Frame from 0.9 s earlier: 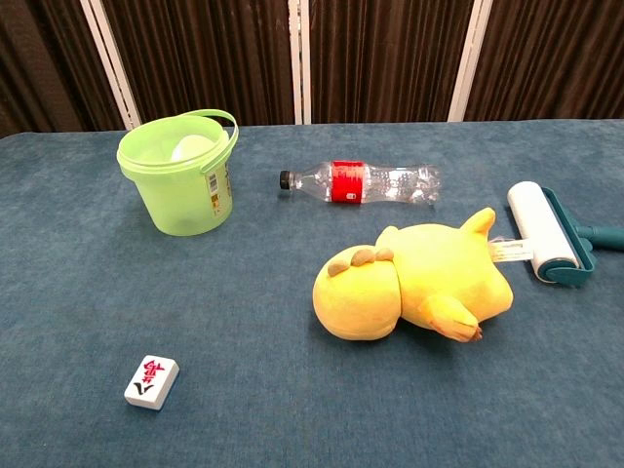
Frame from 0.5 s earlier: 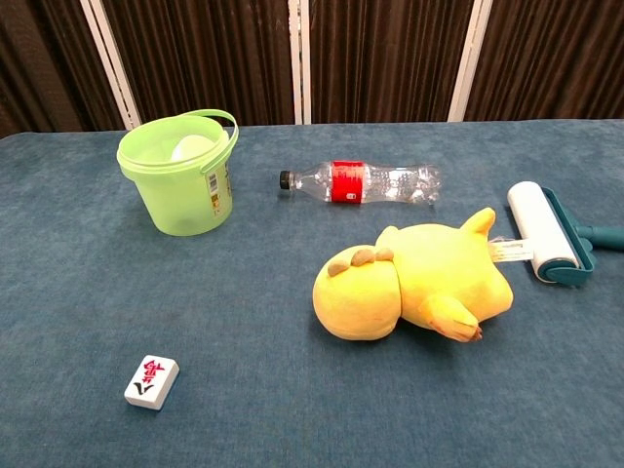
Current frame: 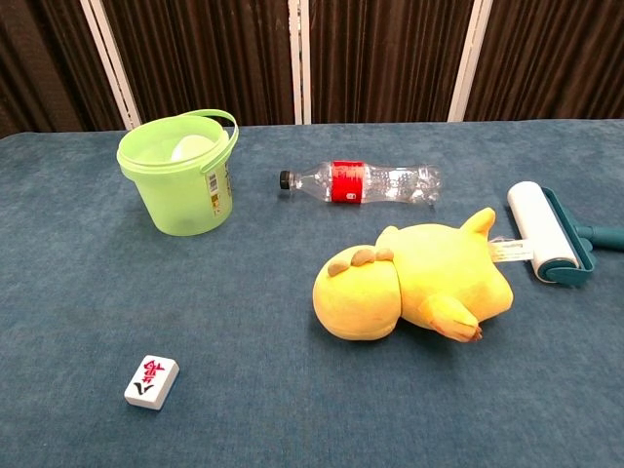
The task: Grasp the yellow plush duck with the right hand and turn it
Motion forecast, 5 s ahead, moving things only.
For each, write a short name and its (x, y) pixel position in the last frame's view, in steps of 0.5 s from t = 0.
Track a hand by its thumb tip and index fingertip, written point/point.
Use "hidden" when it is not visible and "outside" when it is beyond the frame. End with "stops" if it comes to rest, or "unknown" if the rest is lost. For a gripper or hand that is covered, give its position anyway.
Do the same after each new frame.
yellow plush duck: (413, 279) (413, 279) (413, 279) (413, 279) (413, 279) (409, 276) (421, 267) (425, 266) (418, 282) (421, 278) (433, 258)
right robot hand: outside outside (544, 247)/(462, 184) (450, 246)/(377, 189) (389, 276)/(329, 224) (381, 278)/(326, 233) (420, 262)/(363, 216) (432, 258)/(374, 214) (402, 302)/(343, 248) (394, 292)/(336, 236) (436, 254)/(381, 208)

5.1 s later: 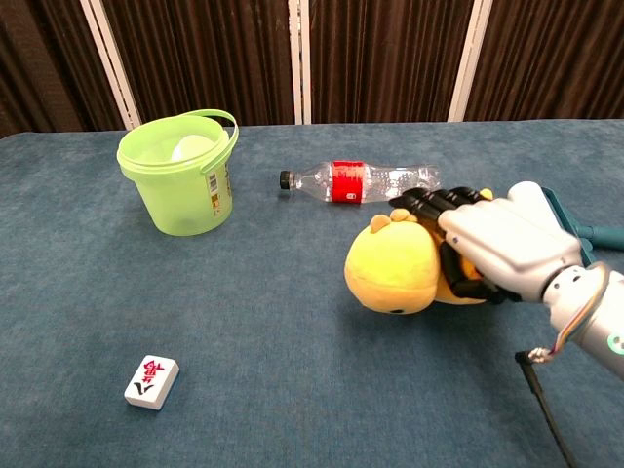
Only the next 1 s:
yellow plush duck: (436, 254) (476, 295) (469, 289)
right robot hand: (445, 247)/(390, 202) (531, 235)/(477, 175) (622, 205)/(611, 137)

